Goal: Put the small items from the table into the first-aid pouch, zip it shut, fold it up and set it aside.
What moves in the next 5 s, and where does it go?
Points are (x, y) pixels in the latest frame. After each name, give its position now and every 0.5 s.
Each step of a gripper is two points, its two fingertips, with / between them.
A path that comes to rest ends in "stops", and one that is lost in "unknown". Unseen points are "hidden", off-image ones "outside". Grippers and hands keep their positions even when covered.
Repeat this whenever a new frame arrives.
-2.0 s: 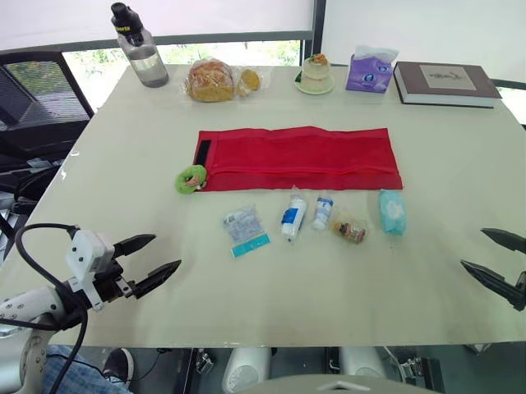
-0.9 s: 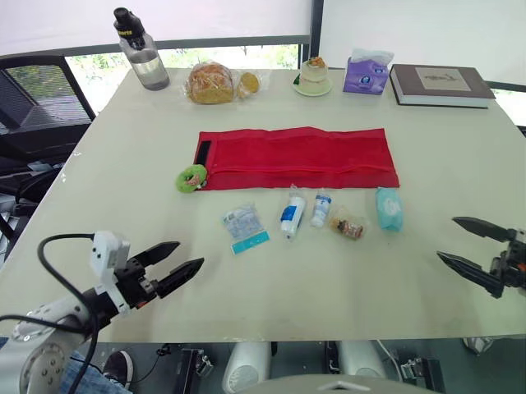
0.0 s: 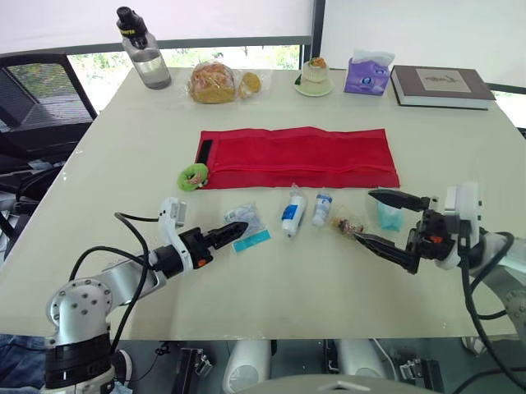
clear packet with teal strip: (247, 227) (251, 225) (256, 223) (257, 223) (259, 222) (261, 221) (257, 189) (290, 158) (305, 147) (305, 150) (303, 153)
left gripper: (237, 227)/(248, 223) (239, 221)/(248, 218) (232, 225)/(241, 222) (231, 223)/(239, 220) (252, 216)/(260, 215) (250, 214)/(255, 213) (243, 183)/(247, 182) (274, 151)/(279, 150) (290, 141)/(295, 139) (293, 144)/(297, 142) (293, 148)/(297, 146)
right gripper: (367, 192)/(353, 234) (367, 190)/(349, 231) (362, 190)/(346, 231) (360, 187)/(343, 228) (357, 186)/(340, 227) (356, 182)/(339, 225) (355, 171)/(333, 206) (325, 154)/(297, 170) (311, 147)/(296, 150) (306, 150)/(298, 149) (305, 154)/(297, 154)

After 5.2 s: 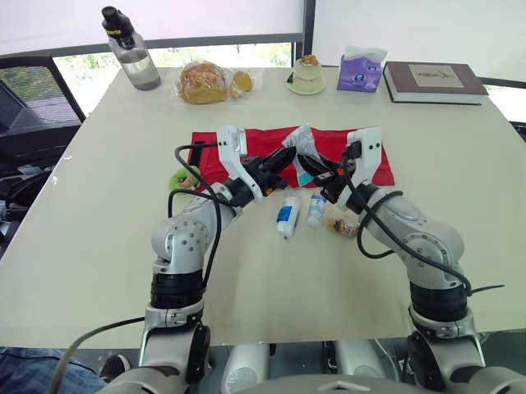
clear packet with teal strip: (303, 154) (303, 145) (301, 141) (303, 141) (302, 143) (304, 144) (314, 148) (329, 158) (334, 162) (335, 162) (332, 165)
left gripper: (293, 149)/(297, 147) (288, 142)/(292, 140) (285, 138)/(289, 136) (287, 138)/(291, 136) (288, 140)/(292, 138) (291, 140)/(295, 138) (262, 140)/(275, 141) (206, 152)/(232, 161) (197, 164)/(219, 179) (201, 163)/(219, 176) (216, 170)/(229, 180)
right gripper: (305, 154)/(297, 154) (316, 157)/(301, 159) (318, 157)/(301, 158) (308, 156)/(295, 155) (306, 152)/(297, 151) (307, 149)/(300, 149) (316, 153)/(309, 152) (331, 162)/(324, 162) (335, 168)/(328, 168) (336, 168)/(330, 168) (332, 170)/(325, 170)

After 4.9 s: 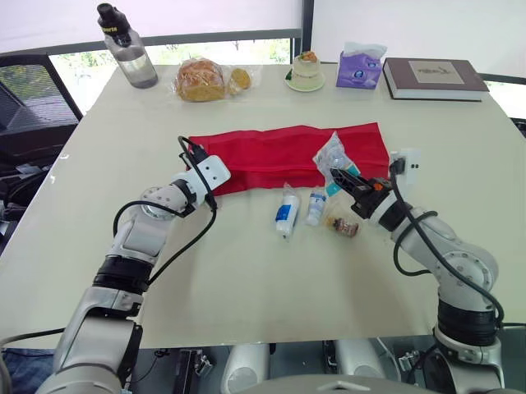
red first-aid pouch: (288, 158) (327, 158) (347, 159) (352, 159) (354, 159) (351, 159) (347, 158) (345, 158) stops
clear packet with teal strip: (336, 163) (313, 170) (309, 178) (307, 178) (305, 179) (299, 178) (293, 176) (291, 176) (291, 176) (292, 177) (285, 174)
small white and blue roll: (316, 208) (316, 208) (315, 208) (315, 210) (314, 210) (312, 210) (309, 210) (308, 210) stops
left gripper: (207, 170)/(221, 180) (250, 173)/(261, 180) (277, 170)/(286, 174) (289, 168)/(297, 169) (295, 167)/(303, 167) (292, 167)/(300, 167) (286, 167)/(294, 167) (284, 166)/(291, 167) (283, 164)/(290, 166) (284, 166)/(292, 167) (286, 166)/(293, 169)
right gripper: (336, 169)/(330, 169) (314, 173)/(307, 174) (310, 180)/(303, 181) (308, 176)/(302, 176) (307, 174)/(301, 176) (302, 169)/(297, 171) (297, 162)/(291, 164) (297, 163)/(291, 165) (299, 169)/(293, 172) (299, 177)/(293, 180) (292, 169)/(287, 172)

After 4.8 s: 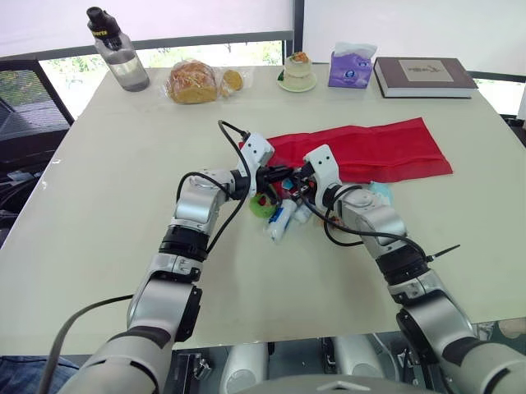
red first-aid pouch: (345, 158) (336, 154) (336, 154) (335, 154) (331, 153) (327, 151) (319, 153) (298, 157) (277, 161) (270, 162) (272, 162)
clear packet with teal strip: (288, 176) (280, 172) (279, 171) (277, 170) (272, 169) (269, 169) (259, 173) (234, 173) (208, 173) hidden hidden
left gripper: (287, 167)/(294, 170) (284, 165)/(292, 167) (284, 169)/(291, 172) (283, 170)/(291, 172) (280, 169)/(287, 171) (281, 171)/(288, 173) (270, 175)/(277, 178) (241, 175)/(248, 179) (212, 175)/(219, 180) (216, 170)/(226, 183) (242, 162)/(257, 186)
right gripper: (294, 172)/(289, 176) (288, 163)/(284, 167) (303, 166)/(298, 168) (288, 180)/(283, 183) (279, 175)/(274, 179) (284, 171)/(278, 176) (292, 173)/(284, 187) (330, 173)/(315, 192) (367, 173)/(345, 197) (378, 171)/(353, 198) (370, 169)/(344, 197)

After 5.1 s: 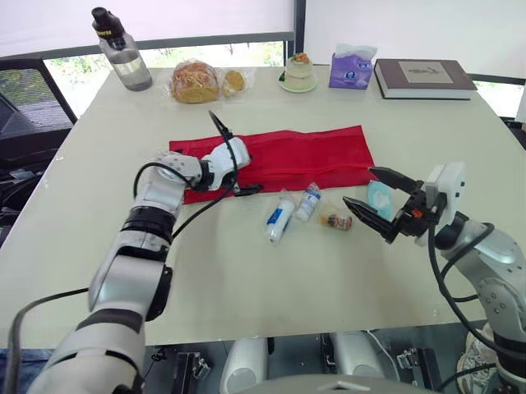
large white bandage roll with blue label: (280, 218) (281, 218) (281, 218) (281, 218) (281, 218) (281, 218) (279, 219) (272, 211) (300, 193) (387, 204) (436, 229)
left gripper: (247, 160)/(263, 187) (251, 163)/(263, 171) (255, 166)/(261, 168) (256, 167)/(261, 170) (254, 167)/(260, 169) (256, 167)/(262, 170) (253, 167)/(258, 170) (251, 167)/(257, 169) (254, 167)/(260, 170) (261, 169)/(267, 172) (265, 171)/(270, 173)
right gripper: (368, 168)/(343, 197) (380, 172)/(351, 199) (420, 162)/(397, 199) (445, 157)/(432, 204) (398, 172)/(388, 218) (305, 172)/(304, 216) (277, 196)/(282, 230) (271, 202)/(273, 221) (298, 188)/(295, 198) (385, 198)/(379, 207) (444, 225)/(434, 235)

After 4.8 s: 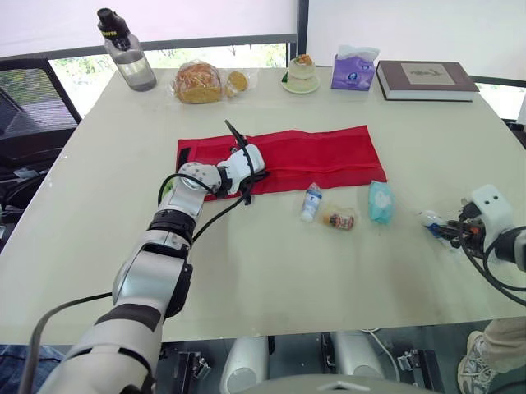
red first-aid pouch: (279, 162) (279, 162) (285, 162) (290, 162) (296, 162) (307, 163) (316, 163) stops
large white bandage roll with blue label: (438, 228) (432, 230) (411, 215) (390, 199) (368, 184) (344, 179) (321, 174) (316, 173) (314, 172) (312, 171) (310, 170)
left gripper: (265, 171)/(270, 173) (265, 171)/(270, 173) (271, 170)/(276, 172) (277, 169)/(282, 171) (283, 167)/(288, 170) (296, 167)/(302, 169) (307, 166)/(312, 168) (308, 167)/(314, 169) stops
right gripper: (437, 222)/(430, 228) (454, 229)/(440, 245) (429, 215)/(417, 229) (404, 202)/(394, 213) (379, 188)/(371, 197) (349, 179)/(342, 188) (323, 171)/(316, 180) (331, 172)/(320, 183) (340, 173)/(324, 187) (329, 171)/(319, 180) (319, 168)/(314, 174)

